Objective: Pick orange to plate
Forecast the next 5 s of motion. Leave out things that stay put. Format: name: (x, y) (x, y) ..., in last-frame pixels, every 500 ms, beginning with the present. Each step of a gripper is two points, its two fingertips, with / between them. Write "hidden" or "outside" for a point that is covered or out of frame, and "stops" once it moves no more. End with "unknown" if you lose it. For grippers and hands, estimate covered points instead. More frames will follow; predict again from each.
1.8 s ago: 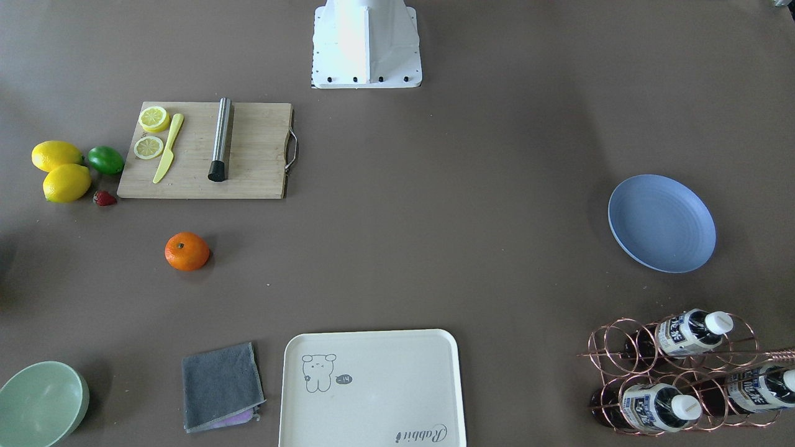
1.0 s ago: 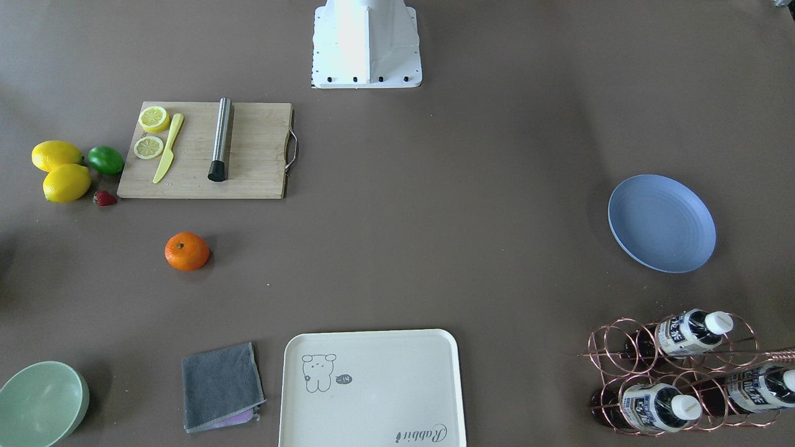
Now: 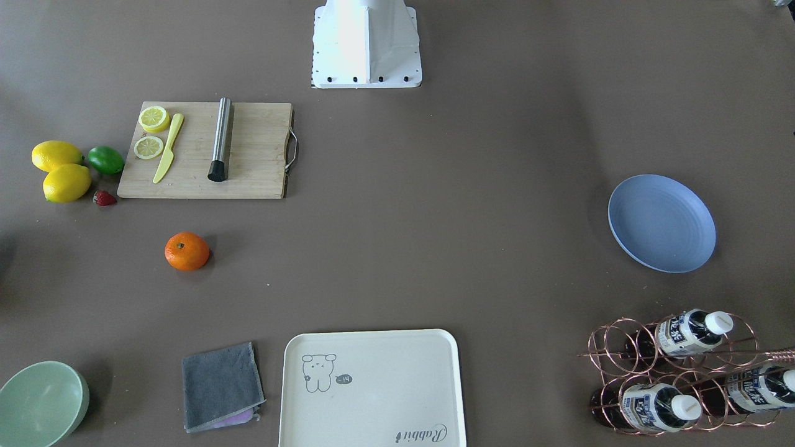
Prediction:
blue plate: (662, 223) (662, 223) (662, 223) (662, 223) (662, 223) (662, 223) (662, 223) (662, 224) (657, 224) (615, 224) (518, 221)
robot's left gripper: outside/(794, 135) outside/(789, 133) outside/(787, 134) outside/(778, 139) (780, 192)/(744, 181) (741, 224)/(704, 216) (732, 227)/(696, 220) (719, 227)/(692, 222) (705, 229)/(691, 227) (669, 236)/(667, 236) (548, 234)/(546, 234)

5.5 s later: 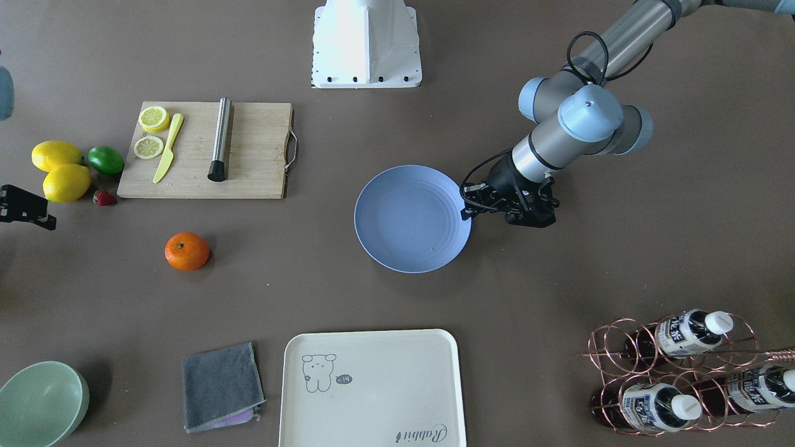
blue plate: (412, 219) (379, 202) stops
orange: (186, 252) (186, 252) (186, 253) (186, 253) (217, 242) (294, 213) (359, 190) (374, 188) stops
robot's left gripper: (448, 208)/(446, 208) (424, 197)/(422, 196) (425, 197)/(423, 196) (426, 196)/(424, 196) (444, 198)/(417, 194) (502, 208)/(466, 201) (528, 218)/(492, 210) (534, 217)/(499, 210) (536, 216)/(500, 208) (566, 222)/(529, 216) (693, 215)/(653, 209)
robot's right gripper: (69, 227)/(17, 237) (139, 235)/(88, 242) (190, 239)/(143, 245) (204, 247)/(160, 253) (218, 249)/(182, 254) (304, 222)/(269, 224) (380, 186)/(347, 186) (391, 188)/(358, 187) (390, 189)/(355, 188) (368, 190)/(325, 189) (217, 230)/(168, 233)

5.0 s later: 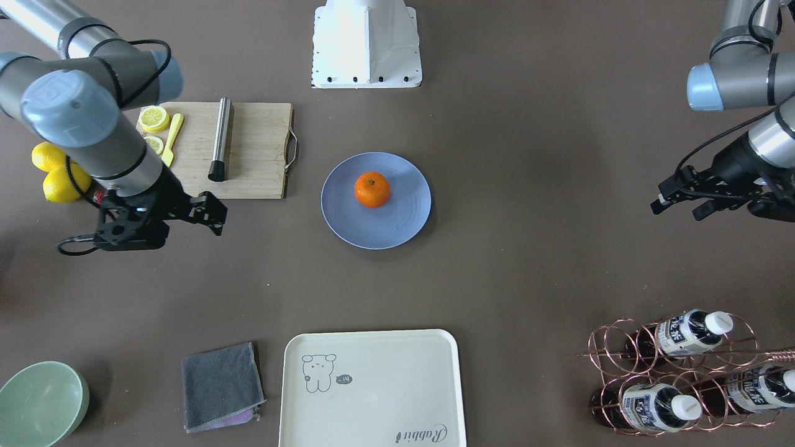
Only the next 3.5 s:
robot's left gripper: (690, 216)/(650, 210) outside/(767, 186) outside outside outside stops
robot's right gripper: (220, 230)/(172, 232) (28, 225)/outside outside outside outside stops

